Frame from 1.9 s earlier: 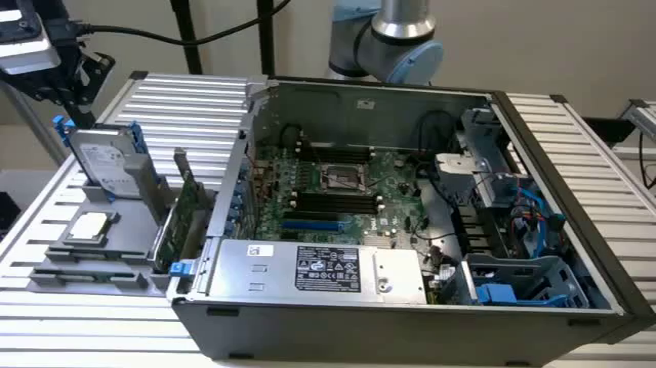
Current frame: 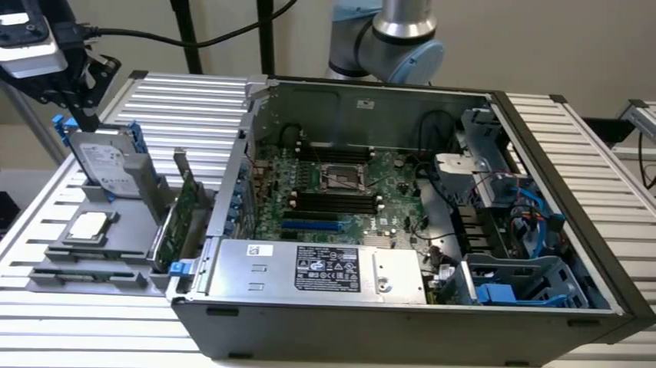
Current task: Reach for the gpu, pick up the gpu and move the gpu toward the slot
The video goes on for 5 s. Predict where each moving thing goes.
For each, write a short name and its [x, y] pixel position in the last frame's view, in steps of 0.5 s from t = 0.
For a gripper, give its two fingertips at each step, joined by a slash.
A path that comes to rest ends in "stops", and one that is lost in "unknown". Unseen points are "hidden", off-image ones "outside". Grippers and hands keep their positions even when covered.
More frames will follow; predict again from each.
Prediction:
black two-finger gripper: [86, 131]/[94, 129] [98, 139]/[106, 137] [110, 146]/[118, 145] [122, 154]/[130, 153] [134, 161]/[142, 160] [144, 167]/[151, 166] [145, 169]/[152, 168] [146, 170]/[153, 169] [146, 170]/[153, 169] [142, 170]/[150, 169] [140, 170]/[148, 169]

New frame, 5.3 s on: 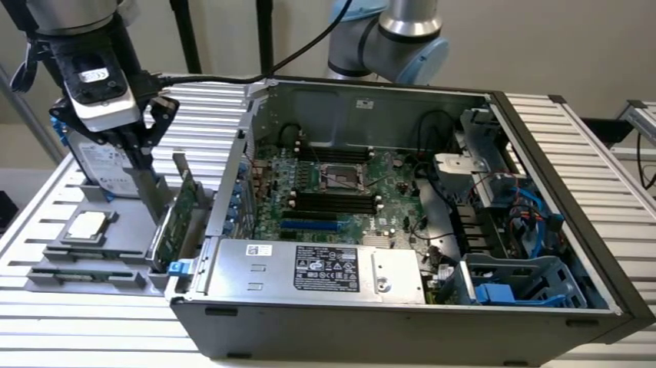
black two-finger gripper: [138, 170]/[147, 169] [131, 172]/[154, 170] [131, 175]/[160, 173] [135, 180]/[163, 178] [138, 185]/[166, 183] [141, 190]/[169, 188] [144, 194]/[171, 192] [146, 199]/[172, 196] [147, 202]/[173, 199] [148, 207]/[175, 204] [150, 211]/[176, 208]

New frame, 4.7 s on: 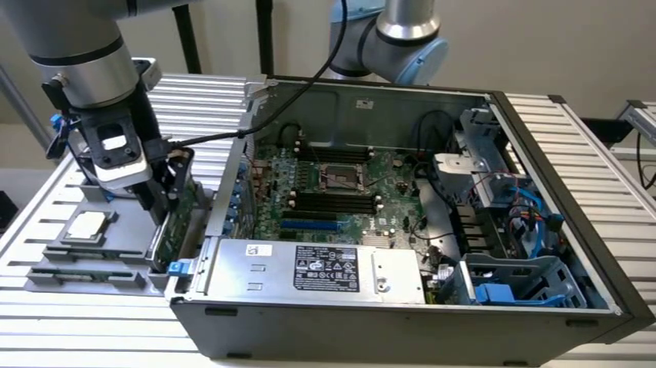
black two-finger gripper: [149, 209]/[175, 205] [151, 212]/[177, 209] [152, 216]/[177, 213] [152, 217]/[178, 214] [153, 218]/[179, 215] [153, 219]/[179, 216] [153, 220]/[179, 217] [154, 220]/[179, 217] stops

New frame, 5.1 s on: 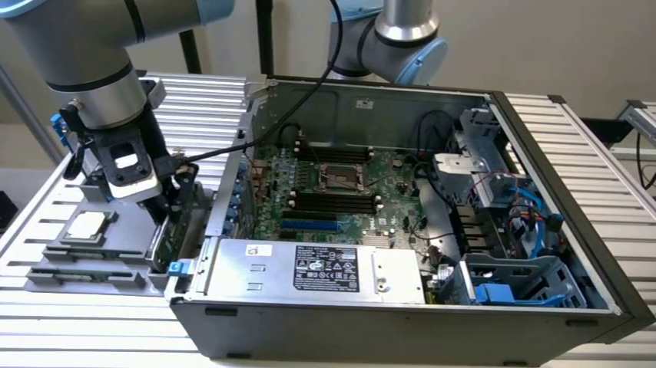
green graphics card: [175, 222] [175, 222] [174, 222] [172, 222] [169, 222] [169, 222] [169, 222] [168, 220] [166, 217] [163, 212] [160, 204]
black two-finger gripper: [159, 223]/[176, 220] [159, 223]/[175, 220] [159, 223]/[174, 221] [158, 222]/[172, 220] [157, 222]/[171, 220] [156, 221]/[171, 219] [156, 220]/[170, 218] [155, 219]/[169, 217] [152, 215]/[167, 213] [149, 209]/[165, 207] [146, 202]/[162, 200]

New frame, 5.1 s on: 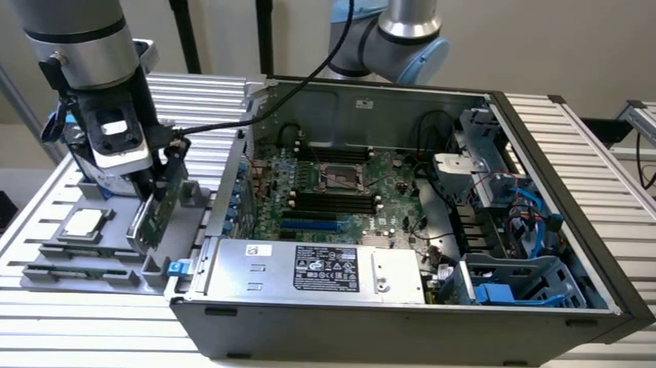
green graphics card: [159, 202] [159, 193] [159, 183] [163, 173] [167, 163] [172, 149] [187, 143] [205, 139] [223, 135] [241, 132] [260, 133]
black two-finger gripper: [146, 200]/[161, 198] [147, 189]/[162, 187] [149, 177]/[164, 175] [151, 164]/[169, 163] [155, 151]/[173, 151] [161, 136]/[179, 136] [177, 128]/[195, 129] [195, 123]/[214, 123] [213, 117]/[233, 118] [232, 113]/[252, 114] [254, 114]/[274, 115]

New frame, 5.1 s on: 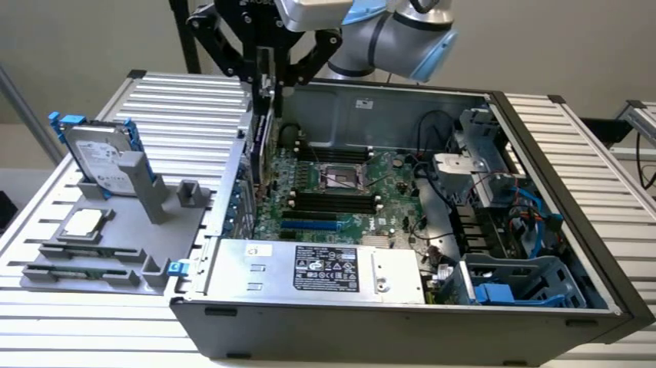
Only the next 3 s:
green graphics card: [264, 133] [288, 134] [310, 135] [328, 137] [341, 140] [352, 142] [360, 143]
black two-finger gripper: [258, 114]/[279, 116] [281, 117]/[301, 118] [303, 120]/[322, 121] [322, 122]/[341, 123] [335, 125]/[353, 126] [344, 127]/[363, 128] [352, 128]/[370, 129]

